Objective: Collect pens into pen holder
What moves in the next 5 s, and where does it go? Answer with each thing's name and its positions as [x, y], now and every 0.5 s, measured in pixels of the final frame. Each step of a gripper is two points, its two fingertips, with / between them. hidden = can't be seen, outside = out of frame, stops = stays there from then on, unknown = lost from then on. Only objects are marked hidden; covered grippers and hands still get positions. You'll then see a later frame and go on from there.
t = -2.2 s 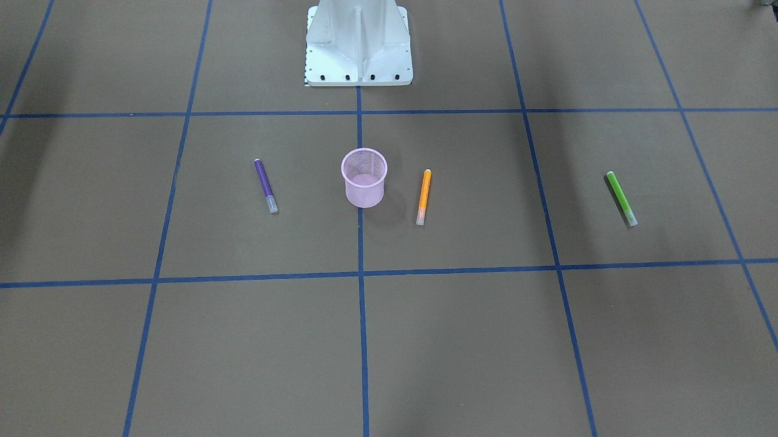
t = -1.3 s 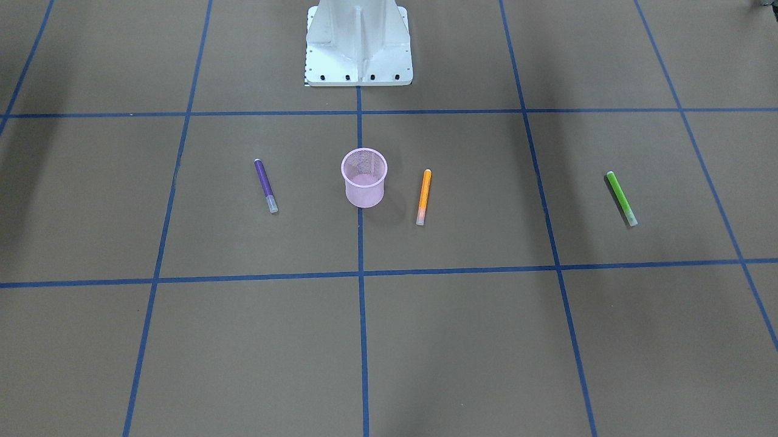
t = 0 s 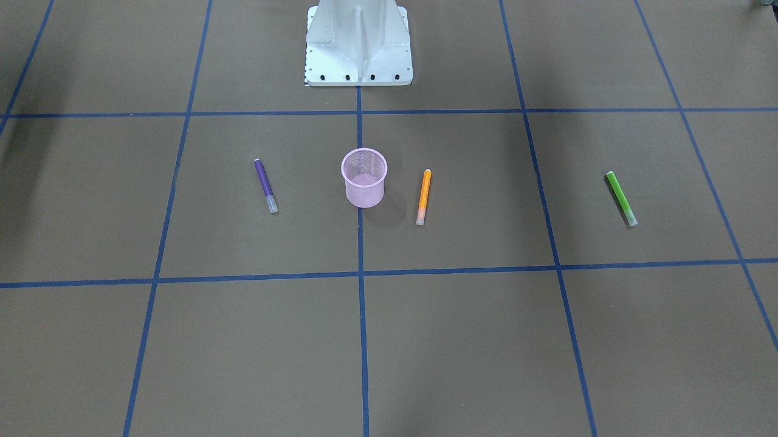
yellow pen: hidden hidden hidden hidden hidden hidden hidden hidden [123, 234] [237, 203] [350, 171]
robot's left gripper: outside outside outside outside outside outside outside outside outside outside outside/[764, 139]
robot's right gripper: outside outside outside outside outside outside outside [3, 245]/outside [136, 258]/[127, 264] [281, 228]/[272, 235] [364, 179]/[356, 184]

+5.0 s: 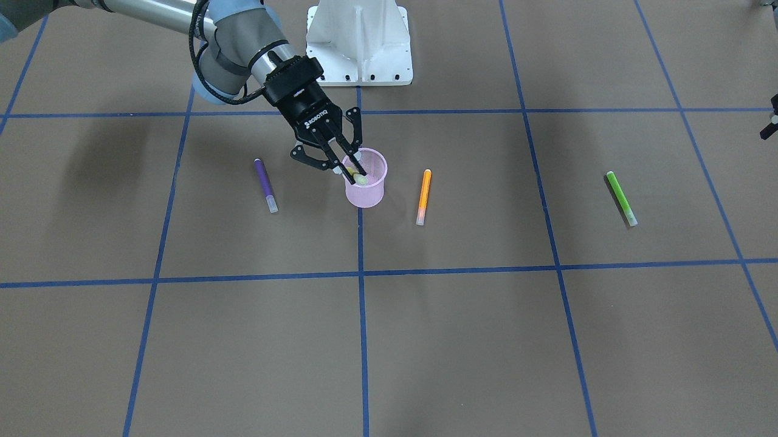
yellow pen: [351, 171] [364, 159] [363, 171] [364, 176] stops
green pen: [621, 198] [621, 198] [621, 198] [621, 198] [621, 198] [621, 198] [621, 198] [621, 198] [616, 198] [609, 198] [602, 198]
robot's left gripper: outside/[764, 139] outside/[762, 140] outside/[762, 140] outside/[762, 140] outside/[747, 145] [741, 175]/[699, 168] [687, 195]/[646, 192] [665, 207]/[625, 206] [640, 208]/[606, 208] [624, 209]/[614, 209] [611, 206]/[603, 205]
robot's right gripper: [365, 178]/[357, 184] [376, 167]/[368, 172] [381, 160]/[369, 168] [395, 147]/[356, 171] [365, 174]/[319, 198] [257, 220]/[202, 238] [120, 231]/[59, 248] [49, 224]/outside [33, 224]/outside stops

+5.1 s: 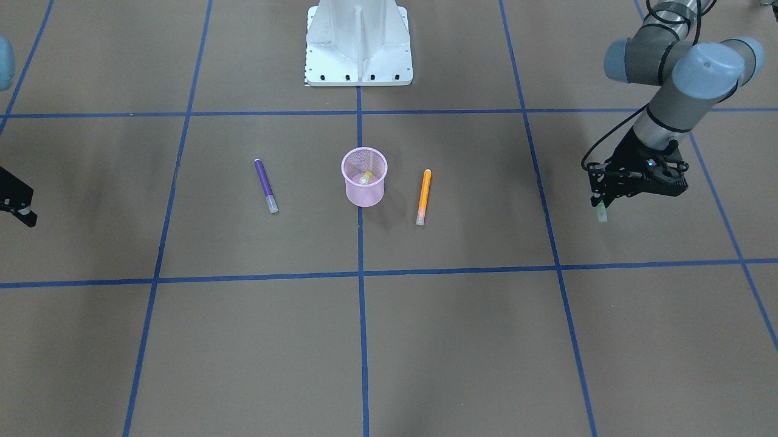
green pen: [601, 198] [513, 176] [426, 153] [381, 149] [379, 163] [372, 169] [366, 175] stops
robot's left gripper: [601, 206]/[594, 205] [527, 205]/[519, 200] [409, 166]/[401, 159] [365, 159]/[359, 151] [369, 175]/[364, 167] [366, 172]/[356, 159] [380, 177]/[350, 140] [413, 183]/[379, 152] [455, 179]/[415, 155] [496, 174]/[452, 152] [497, 161]/[453, 137]
robot's right gripper: [33, 223]/outside [40, 217]/outside [54, 209]/outside [53, 208]/outside [53, 208]/outside [53, 208]/outside [69, 207]/[5, 235] [126, 204]/[69, 228] [187, 197]/[136, 220] [227, 190]/[181, 212] [265, 183]/[224, 201]

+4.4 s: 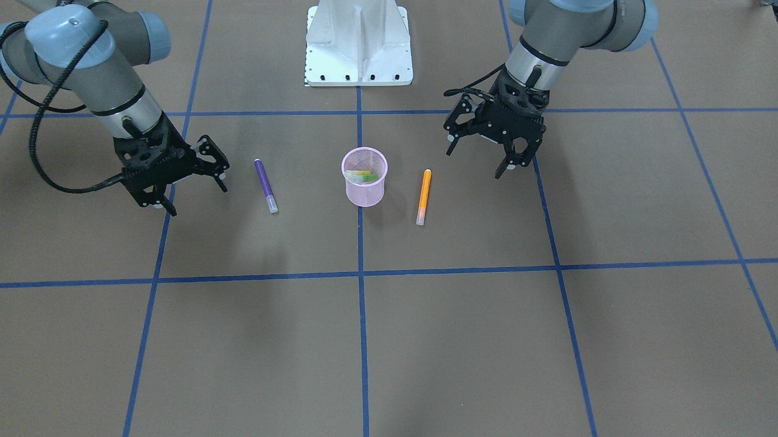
purple pen: [266, 186] [266, 186] [266, 186] [266, 186] [266, 186] [268, 185] [271, 185] [291, 174] [322, 154] [349, 132] [354, 145]
robot's left gripper: [494, 175]/[450, 154] [497, 162]/[453, 138] [493, 155]/[449, 130] [490, 153]/[447, 128] [490, 153]/[447, 128] [490, 153]/[447, 128] [491, 154]/[447, 129] [492, 157]/[448, 132] [492, 163]/[449, 139] stops
robot's right gripper: [223, 191]/[177, 213] [262, 183]/[220, 202] [279, 186]/[245, 201] [278, 188]/[257, 197] [277, 188]/[260, 195] [275, 189]/[267, 192] [277, 188]/[269, 191] [292, 187]/[284, 191] [339, 160]/[331, 165] [364, 146]/[356, 151] [371, 154]/[363, 158]

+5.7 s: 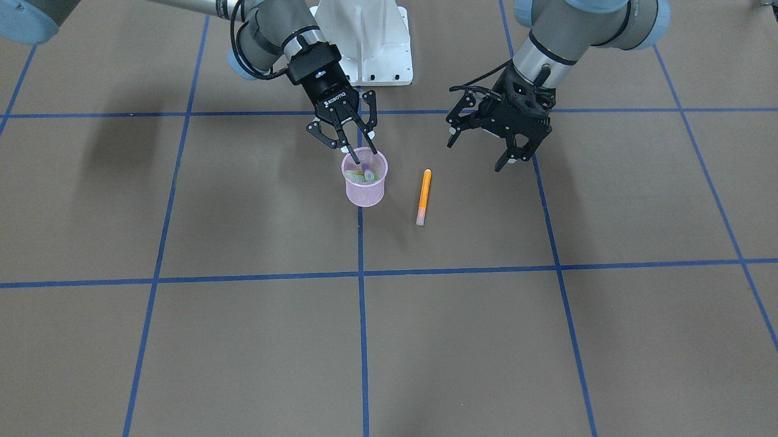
robot's left gripper: [495, 168]/[452, 146] [495, 171]/[452, 149] [486, 174]/[445, 154] [474, 184]/[433, 169] [461, 200]/[421, 189] [444, 205]/[411, 196] [438, 207]/[417, 202] [436, 208]/[419, 203] [432, 206]/[415, 201] [431, 207]/[416, 203] [425, 205]/[418, 203]
robot's right gripper: [374, 157]/[363, 164] [397, 137]/[354, 162] [387, 162]/[343, 187] [306, 204]/[254, 218] [196, 220]/[140, 236] [158, 226]/[100, 242] [147, 228]/[89, 244] stops

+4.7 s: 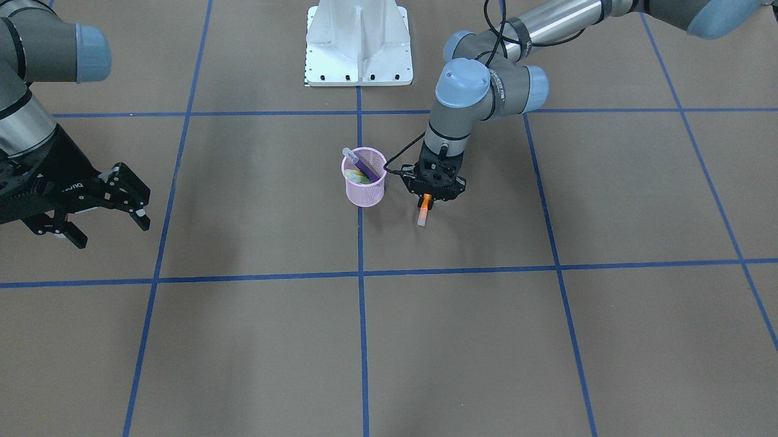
orange pen: [425, 199] [404, 187] [382, 174] [359, 163] [347, 157] [353, 164] [361, 177] stops
robot's left gripper: [431, 207]/[418, 204] [418, 207]/[411, 204] [373, 187]/[366, 181] [348, 171]/[341, 163] [337, 166]/[331, 158] [344, 167]/[339, 160] [353, 170]/[343, 154] [364, 175]/[340, 136] [400, 203]/[371, 165] [477, 208]/[437, 173] [604, 208]/[560, 173]
robot's right gripper: [147, 228]/[88, 245] [147, 228]/[88, 245] [147, 227]/[88, 244] [147, 227]/[89, 244] [148, 228]/[89, 245] [148, 228]/[89, 245] [148, 228]/[89, 245] [140, 230]/[80, 246] [86, 233]/[24, 251] outside outside

